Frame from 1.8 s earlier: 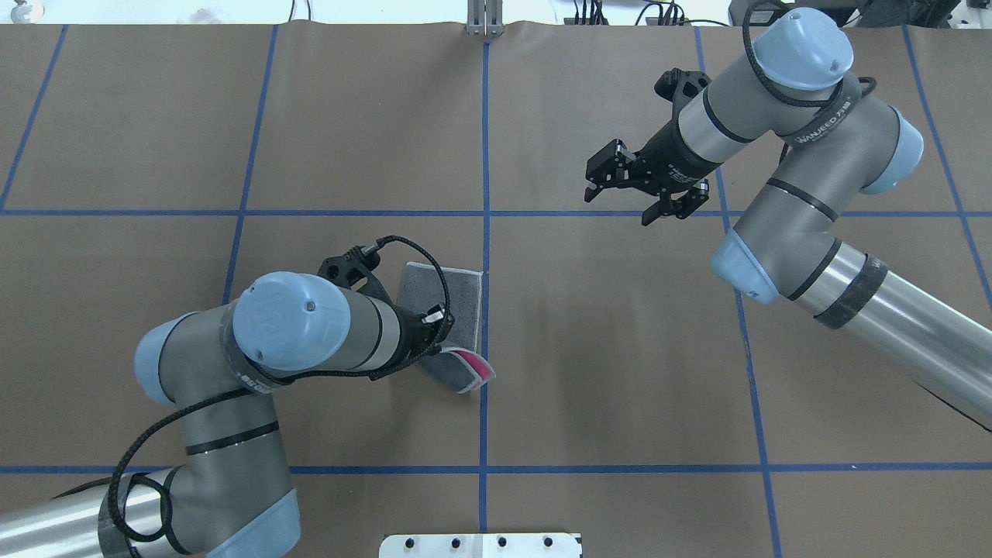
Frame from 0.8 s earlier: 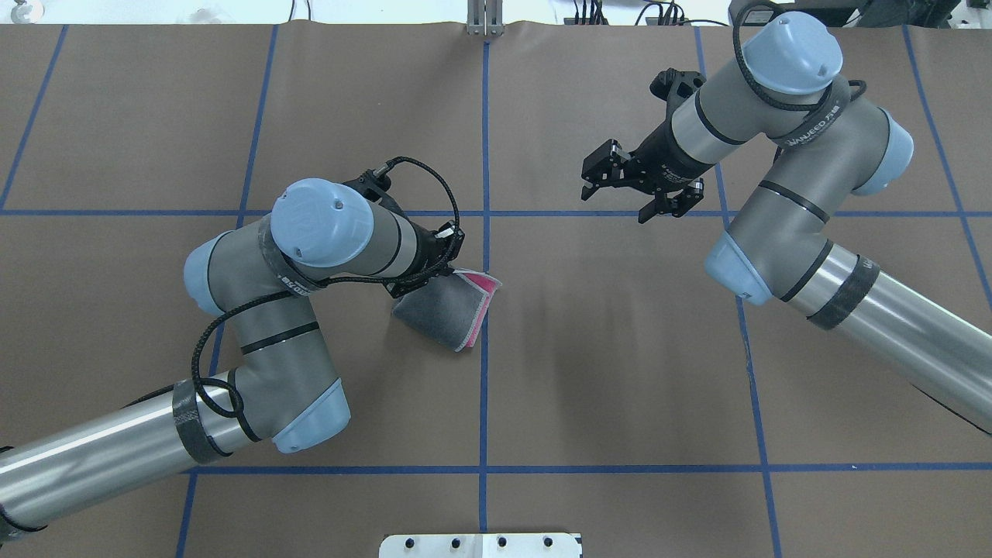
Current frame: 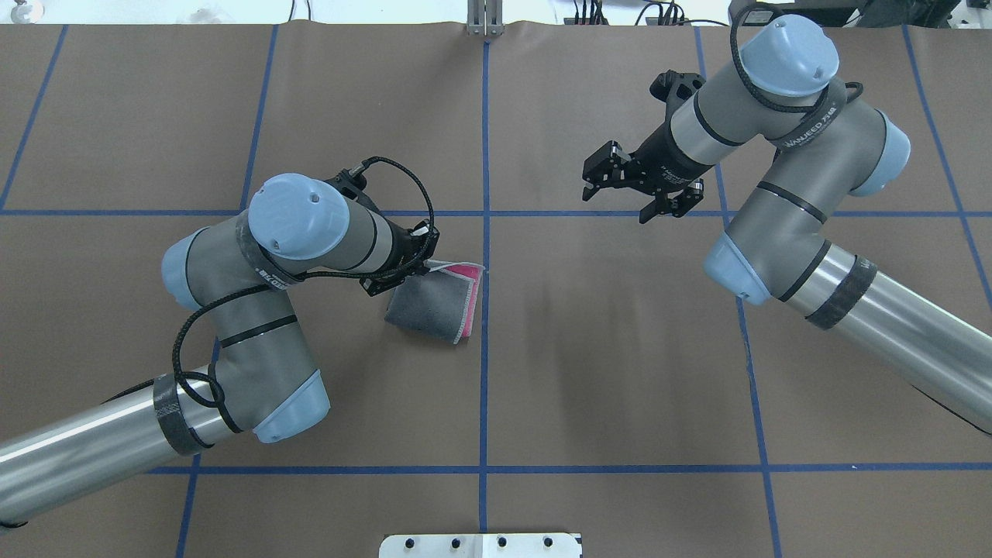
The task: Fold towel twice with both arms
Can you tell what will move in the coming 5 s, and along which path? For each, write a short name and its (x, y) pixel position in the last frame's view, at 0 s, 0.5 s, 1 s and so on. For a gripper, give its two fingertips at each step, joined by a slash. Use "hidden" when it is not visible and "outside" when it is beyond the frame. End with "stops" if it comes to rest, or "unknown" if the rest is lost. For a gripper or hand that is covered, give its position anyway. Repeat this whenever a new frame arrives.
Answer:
gray and pink towel: (434, 301) (427, 295) (417, 289) (410, 285) stops
robot's left gripper: (423, 267)/(423, 267) (413, 262)/(414, 262) (404, 255)/(405, 255) (398, 255)/(399, 255) (389, 252)/(391, 250) (366, 240)/(388, 217) (369, 253)/(406, 215) (388, 267)/(428, 226) (399, 267)/(439, 228) (387, 256)/(425, 217) (366, 228)/(404, 190)

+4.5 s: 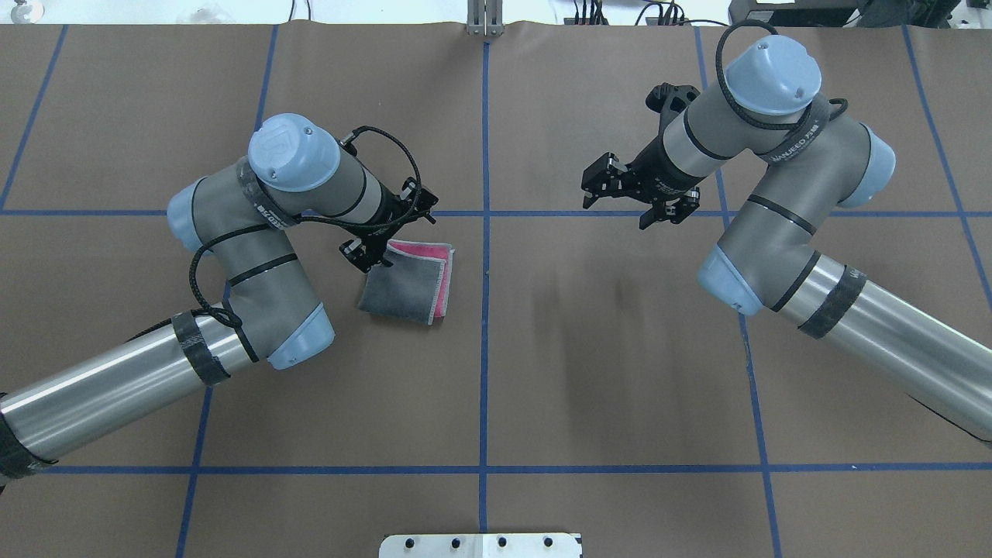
robot's left gripper: (388, 257)/(427, 219) (367, 229)/(405, 192) (370, 225)/(409, 186) (358, 231)/(398, 189) (252, 223)/(298, 189) (82, 205)/(137, 192) outside outside outside outside outside
robot's right gripper: (587, 205)/(638, 224) (587, 205)/(638, 223) (587, 204)/(638, 223) (585, 199)/(636, 218) (621, 167)/(674, 184) (729, 154)/(787, 155) (868, 165)/(927, 160) (927, 171)/(987, 171) outside outside outside

